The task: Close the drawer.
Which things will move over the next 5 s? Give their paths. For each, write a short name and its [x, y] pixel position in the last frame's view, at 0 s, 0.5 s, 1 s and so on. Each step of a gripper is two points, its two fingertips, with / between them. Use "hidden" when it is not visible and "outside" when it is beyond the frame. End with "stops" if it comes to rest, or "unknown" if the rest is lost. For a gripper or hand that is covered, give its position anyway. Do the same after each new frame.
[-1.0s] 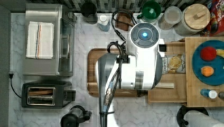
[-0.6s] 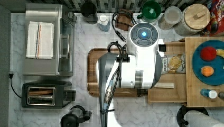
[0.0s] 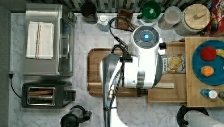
wooden drawer with black handle: [166, 72] [166, 72] [166, 72] [166, 72] [166, 72] [166, 72] [166, 72] [167, 72] [172, 72] [182, 72] [195, 72]
small bag of chips: [171, 64] [171, 64] [171, 64] [171, 64] [171, 64] [171, 64] [171, 64] [172, 64] [177, 64] [186, 64] hidden
white wrapped snack bar: [164, 85] [164, 85] [164, 85] [164, 85] [164, 85] [164, 85] [164, 85] [165, 85] [171, 85] [179, 85] hidden
gripper: [140, 63]/[132, 57] [144, 66]/[127, 63] [139, 65]/[132, 64] [131, 63]/[128, 63] [127, 68]/[124, 68] [127, 69]/[124, 69] [129, 75]/[127, 75] [135, 75]/[133, 76] [143, 74]/[140, 75] [153, 71]/[150, 72] [166, 68]/[164, 68]

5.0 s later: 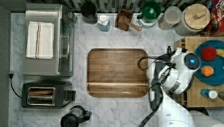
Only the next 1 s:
wooden drawer with black handle: [195, 72] [199, 72] [199, 72]
gripper: [166, 68]/[164, 68] [172, 68]/[170, 69] [172, 67]/[170, 67]

